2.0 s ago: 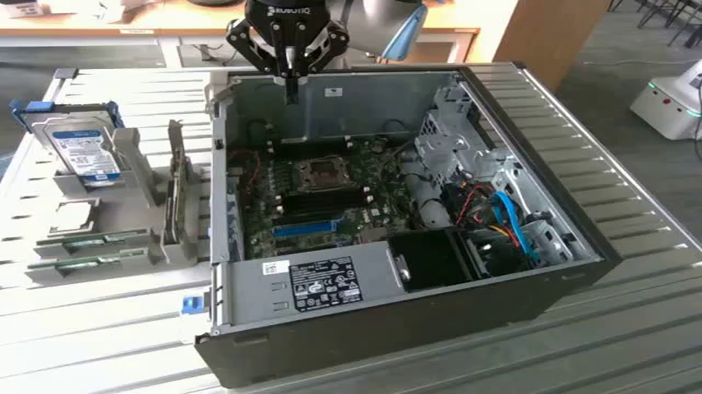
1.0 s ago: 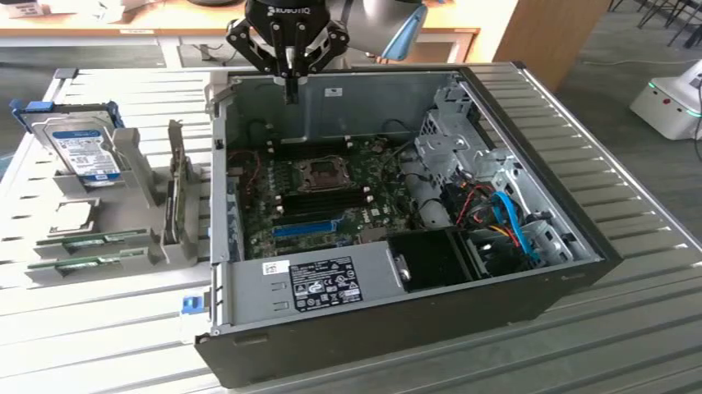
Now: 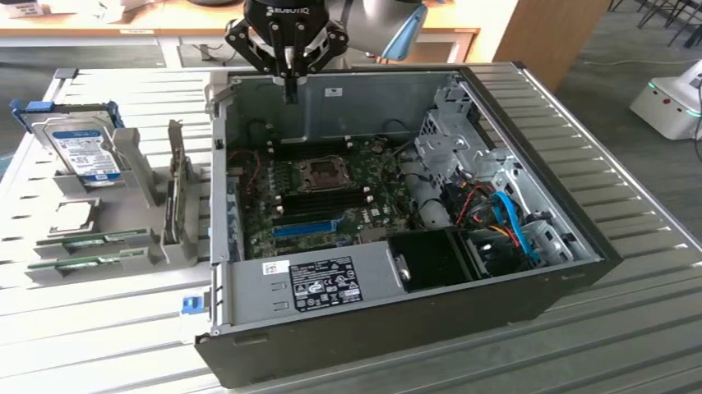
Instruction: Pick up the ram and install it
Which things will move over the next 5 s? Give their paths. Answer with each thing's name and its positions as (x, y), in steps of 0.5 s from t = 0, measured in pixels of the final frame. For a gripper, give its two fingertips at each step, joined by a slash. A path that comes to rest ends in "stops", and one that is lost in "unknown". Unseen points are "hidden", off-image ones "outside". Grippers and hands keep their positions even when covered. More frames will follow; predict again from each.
black two-finger gripper: (288, 103)/(295, 103) (287, 103)/(294, 103) (285, 103)/(291, 103) (281, 104)/(288, 104) (276, 104)/(282, 104) (269, 105)/(276, 105) (263, 105)/(269, 105) (256, 106)/(262, 106) (250, 106)/(256, 106) (243, 107)/(249, 107) (236, 108)/(242, 108)

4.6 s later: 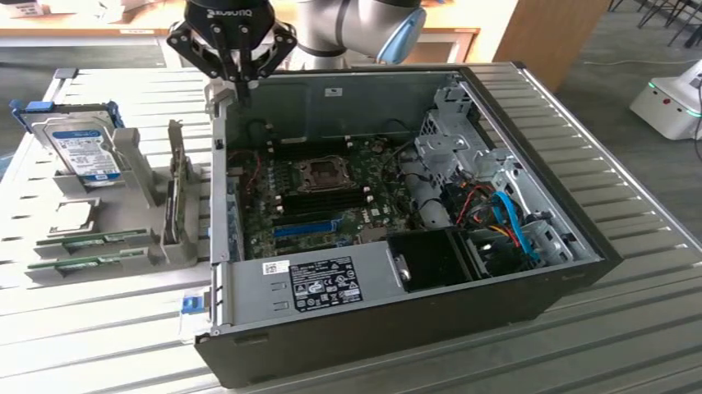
black two-finger gripper: (241, 107)/(248, 107) (234, 108)/(241, 108) (227, 109)/(234, 109) (220, 109)/(227, 109) (212, 110)/(219, 110) (205, 111)/(212, 111) (196, 111)/(205, 111) (188, 112)/(196, 112) (180, 113)/(188, 113) (172, 114)/(180, 114) (164, 115)/(171, 115)

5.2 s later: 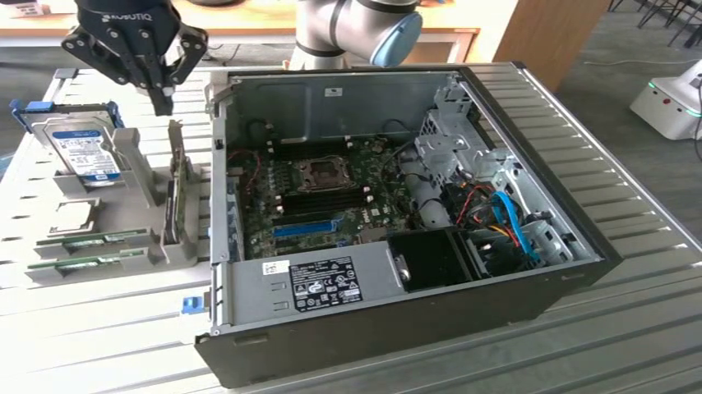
black two-finger gripper: (160, 115)/(168, 115) (151, 116)/(159, 116) (142, 117)/(150, 116) (133, 118)/(141, 117) (123, 119)/(131, 118) (113, 119)/(122, 119) (103, 120)/(112, 120) (93, 121)/(102, 121) (82, 122)/(91, 122) (71, 123)/(80, 122) (60, 124)/(69, 123)

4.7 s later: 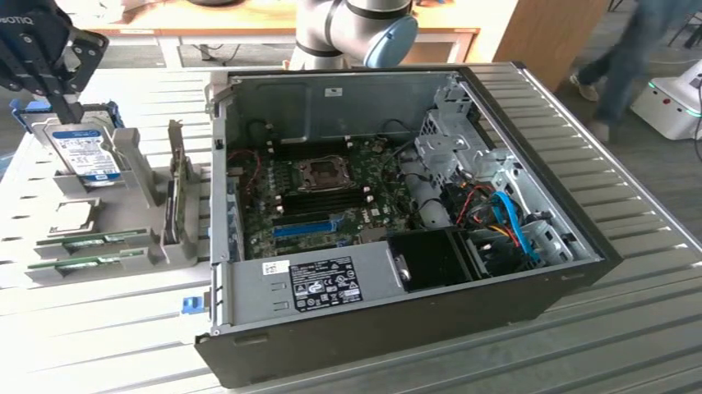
black two-finger gripper: (67, 124)/(76, 123) (56, 125)/(65, 123) (45, 125)/(54, 124) (35, 127)/(43, 125) (26, 127)/(35, 127) (23, 127)/(32, 127) (22, 128)/(31, 127) (21, 129)/(30, 129) (19, 132)/(28, 132) (18, 136)/(27, 135) (15, 139)/(24, 138)

